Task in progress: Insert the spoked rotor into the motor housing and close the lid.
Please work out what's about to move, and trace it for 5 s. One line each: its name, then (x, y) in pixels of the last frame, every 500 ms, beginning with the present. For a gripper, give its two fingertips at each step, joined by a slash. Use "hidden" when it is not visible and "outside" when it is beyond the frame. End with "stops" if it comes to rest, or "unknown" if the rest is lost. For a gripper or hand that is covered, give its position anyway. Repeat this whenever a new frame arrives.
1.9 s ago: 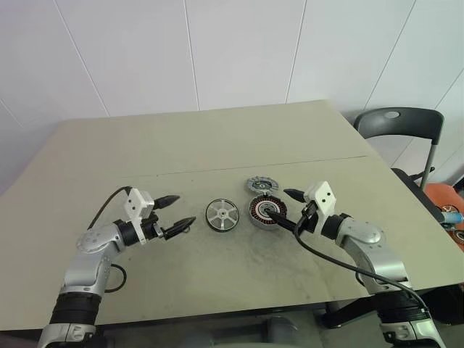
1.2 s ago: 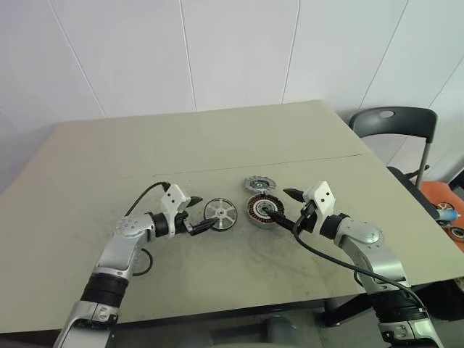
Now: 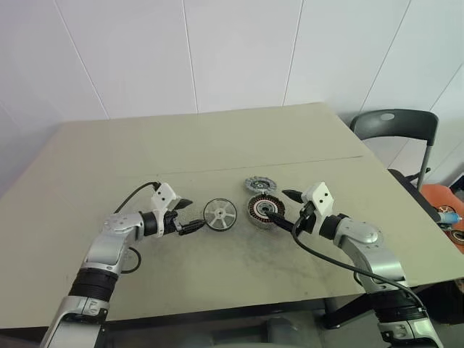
small metal ring: hidden hidden (185, 228) (185, 228) (185, 228) (185, 228) (185, 228) (181, 200) (208, 190) (251, 190) (260, 195)
left gripper: (194, 202)/(207, 221) (191, 204)/(206, 224) (185, 211)/(198, 231) (179, 215)/(192, 236) (181, 213)/(193, 233) (180, 216)/(192, 237) (185, 224)/(189, 233) (183, 198)/(185, 202) (211, 187)/(212, 192) (254, 187)/(254, 194) (262, 191)/(261, 198)
right gripper: (282, 191)/(265, 212) (282, 192)/(265, 213) (281, 193)/(265, 213) (281, 193)/(265, 214) (281, 193)/(265, 214) (282, 193)/(265, 214) (283, 194)/(266, 214) (283, 194)/(266, 215) (294, 195)/(277, 216) stops

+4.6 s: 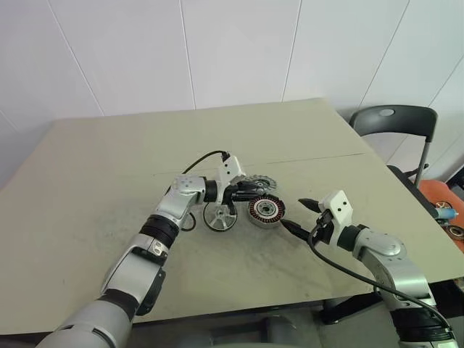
small metal ring: (260, 191) (260, 196) (267, 208) stops
left gripper: (263, 188)/(263, 194) (262, 191)/(261, 199) (268, 204)/(268, 212) (270, 205)/(269, 212) (269, 204)/(269, 210) (267, 197)/(267, 218) (269, 187)/(271, 191) (269, 191)/(270, 194) (268, 200)/(268, 202) (267, 204)/(267, 206) (265, 195)/(265, 198)
right gripper: (298, 200)/(280, 220) (297, 196)/(278, 217) (299, 199)/(281, 218) (300, 199)/(282, 218) (300, 197)/(281, 216) (300, 195)/(281, 215) (299, 196)/(279, 215) (297, 195)/(278, 214) (296, 194)/(277, 212) stops

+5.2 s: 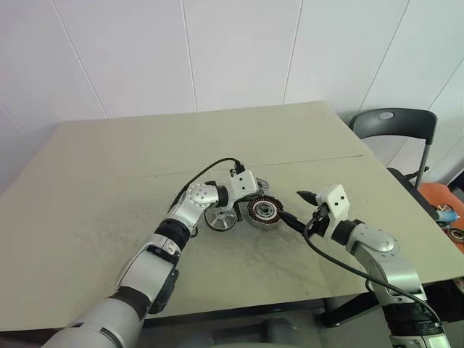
left gripper: (264, 192)/(264, 195) (264, 201)/(264, 204) (267, 202)/(267, 204) (268, 200)/(268, 203) (267, 203)/(267, 206) (267, 204)/(267, 207) (267, 207)/(267, 211) (270, 204)/(271, 208) (256, 190)/(257, 192) (220, 181)/(221, 184) (199, 210)/(200, 213)
right gripper: (296, 192)/(276, 210) (296, 191)/(276, 209) (296, 189)/(276, 207) (296, 189)/(276, 207) (296, 189)/(276, 207) (296, 189)/(275, 207) (295, 189)/(275, 207) (295, 189)/(275, 207) (293, 190)/(273, 208) (288, 191)/(269, 210) (252, 187)/(236, 209)

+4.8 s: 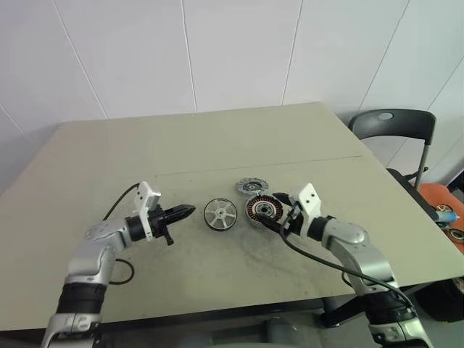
spoked rotor: (220, 215) (220, 215) (220, 215) (222, 215) (225, 207) (229, 187) (239, 178) (244, 187) (254, 197) (258, 201) (261, 205)
left gripper: (194, 206)/(196, 209) (197, 213)/(205, 215) (204, 216)/(211, 220) (222, 223)/(216, 228) (220, 220)/(218, 224) (222, 199)/(220, 203) (233, 189)/(230, 194) (236, 198)/(234, 203) (246, 209)/(242, 214) (249, 212)/(245, 217) (252, 215)/(248, 220)
right gripper: (272, 194)/(255, 215) (243, 187)/(228, 210) (249, 190)/(233, 213) (258, 189)/(242, 211) (269, 191)/(253, 213) (280, 197)/(265, 221) (288, 201)/(273, 223) stops

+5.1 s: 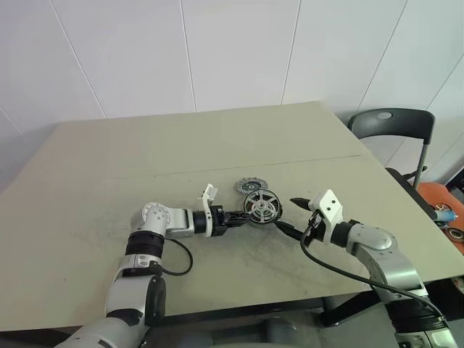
left gripper: (252, 215)/(249, 220) (253, 216)/(247, 222) (260, 211)/(248, 224) (259, 206)/(248, 219) (257, 206)/(250, 215) (256, 207)/(252, 212) (255, 210)/(251, 215) (255, 210)/(252, 215) (256, 211)/(251, 217) (261, 206)/(250, 218) (265, 188)/(256, 193)

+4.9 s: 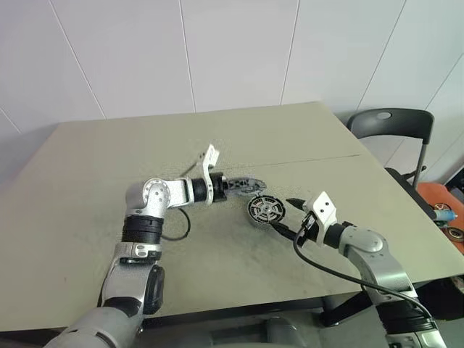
spoked rotor: (267, 210) (268, 210) (268, 210) (267, 210) (267, 210) (267, 210) (266, 208) (257, 205) (254, 205) (264, 201) (267, 205)
motor housing with copper coils: (267, 212) (267, 212) (268, 212) (267, 212) (267, 212) (267, 212) (266, 211) (257, 208) (254, 208) (264, 203) (267, 207)
gray round motor lid: (250, 187) (250, 187) (250, 187) (250, 187) (250, 187) (250, 187) (249, 187) (255, 182) (264, 183) (297, 182) (288, 193)
left gripper: (265, 186)/(255, 191) (265, 196)/(260, 201) (264, 205)/(265, 209) (244, 177)/(245, 181) (212, 190)/(213, 193) (218, 190)/(218, 193) (220, 189)/(220, 192) (219, 189)/(219, 192) (218, 189)/(218, 192) stops
right gripper: (286, 199)/(269, 221) (282, 198)/(265, 220) (279, 197)/(262, 219) (271, 190)/(256, 215) (271, 211)/(273, 246) (276, 201)/(283, 232) (279, 200)/(284, 223) (272, 204)/(272, 217) (269, 211)/(268, 219) (274, 202)/(273, 210) (278, 210)/(276, 217)

